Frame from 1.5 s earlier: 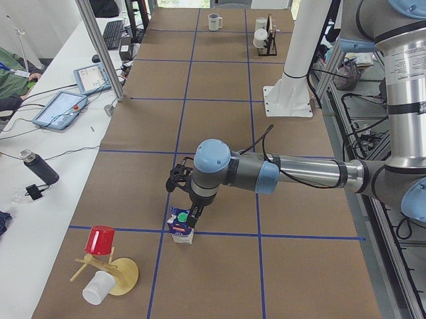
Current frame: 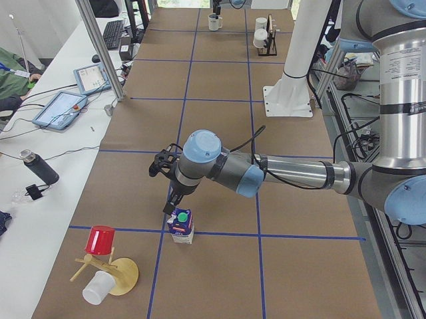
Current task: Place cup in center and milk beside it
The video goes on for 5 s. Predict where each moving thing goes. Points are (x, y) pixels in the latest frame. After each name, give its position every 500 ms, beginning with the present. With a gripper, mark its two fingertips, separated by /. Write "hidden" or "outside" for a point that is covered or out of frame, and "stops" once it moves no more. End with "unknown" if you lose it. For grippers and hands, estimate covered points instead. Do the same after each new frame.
white mug: (214, 22) (212, 21) (210, 19) (208, 22) (204, 41) (200, 60) (206, 77) (216, 92) stops
robot's right gripper: (214, 26)/(211, 20) (213, 29)/(212, 26) (211, 28)/(211, 28) (201, 25)/(201, 25) (192, 41)/(192, 41) (196, 67)/(196, 67) (210, 87)/(210, 86) (213, 97)/(213, 96) (214, 98)/(214, 97) (214, 99)/(214, 98) (211, 96)/(210, 89)

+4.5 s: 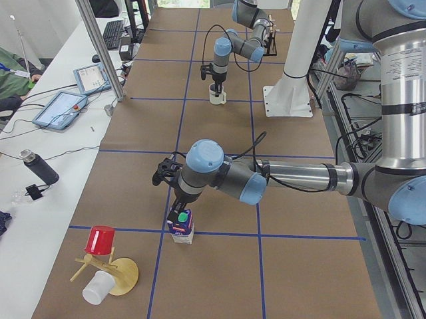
robot's left gripper: (172, 217)/(185, 196) (172, 217)/(185, 196) (172, 217)/(185, 196) (171, 215)/(184, 194) (171, 216)/(184, 195) (171, 217)/(184, 196) (169, 221)/(181, 200) (166, 223)/(177, 201) (169, 226)/(179, 205) (174, 230)/(183, 209) (176, 230)/(184, 212)
robot's right gripper: (214, 99)/(214, 97) (211, 97)/(210, 90) (194, 74)/(194, 66) (180, 43)/(177, 36) (189, 21)/(186, 15) (211, 13)/(210, 8) (217, 11)/(215, 6) stops

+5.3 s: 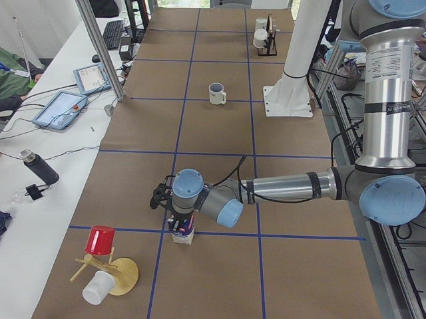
blue and white milk carton: (181, 226) (183, 203) (185, 180) (188, 155) (199, 121) (207, 101) (210, 98) (212, 97) stops
robot's left gripper: (177, 228)/(182, 215) (176, 221)/(182, 209) (176, 191)/(179, 180) (189, 149)/(190, 138) (199, 113)/(198, 104) (207, 93)/(206, 86) (210, 91)/(210, 85) (211, 92)/(210, 86) (211, 92)/(211, 84) (210, 86)/(210, 75) (196, 100)/(200, 89)

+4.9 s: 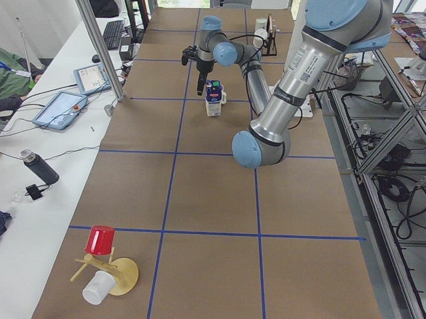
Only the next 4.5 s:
robot's left gripper: (200, 95)/(203, 84) (176, 134)/(185, 121) (168, 204)/(180, 184) (183, 234)/(192, 211) (184, 235)/(193, 212) (187, 237)/(196, 214) stops

